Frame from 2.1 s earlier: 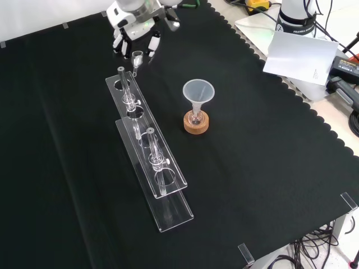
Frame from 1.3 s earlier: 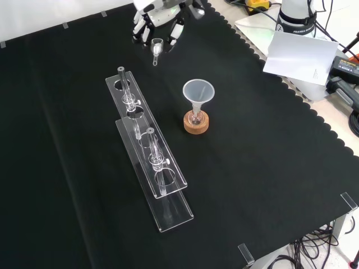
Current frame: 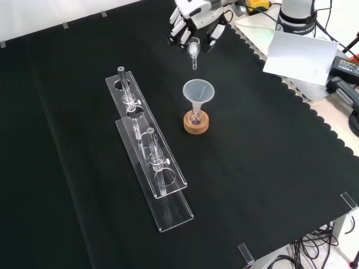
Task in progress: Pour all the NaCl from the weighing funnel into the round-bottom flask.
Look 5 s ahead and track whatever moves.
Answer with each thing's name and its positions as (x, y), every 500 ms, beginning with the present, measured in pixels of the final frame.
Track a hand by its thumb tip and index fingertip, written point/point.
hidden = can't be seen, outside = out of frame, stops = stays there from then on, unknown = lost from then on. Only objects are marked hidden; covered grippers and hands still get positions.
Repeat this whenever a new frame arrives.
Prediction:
glass weighing funnel: (194, 50) (197, 54) (197, 57) (196, 59) (196, 60) (196, 62) (197, 61) (195, 48) (196, 53) (197, 58) (199, 62)
five-fingered robot hand: (204, 51)/(184, 49) (207, 54)/(188, 52) (207, 57)/(188, 55) (206, 58)/(187, 56) (206, 59)/(188, 57) (206, 60)/(188, 57) (206, 59)/(188, 57) (205, 48)/(186, 45) (206, 52)/(188, 49) (208, 55)/(189, 53) (209, 59)/(190, 57)

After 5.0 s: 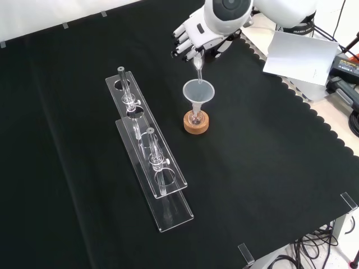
glass weighing funnel: (199, 62) (197, 64) (196, 66) (195, 66) (192, 67) (191, 67) (191, 67) (192, 68) stops
five-fingered robot hand: (209, 59)/(190, 57) (207, 61)/(189, 59) (205, 61)/(188, 59) (204, 61)/(186, 60) (201, 61)/(184, 60) (199, 61)/(182, 60) (199, 61)/(182, 60) (200, 61)/(183, 60) stops

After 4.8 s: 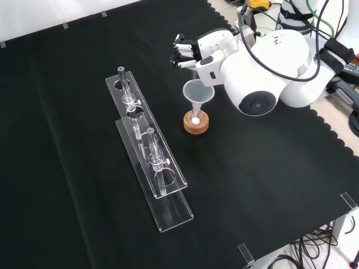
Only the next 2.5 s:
glass weighing funnel: (194, 67) (195, 67) (194, 67) (188, 62) (183, 48) (177, 35)
five-fingered robot hand: (202, 59)/(185, 59) (203, 60)/(185, 59) (202, 59)/(185, 58) (197, 55)/(179, 54) (194, 44)/(175, 41) (188, 36)/(167, 32)

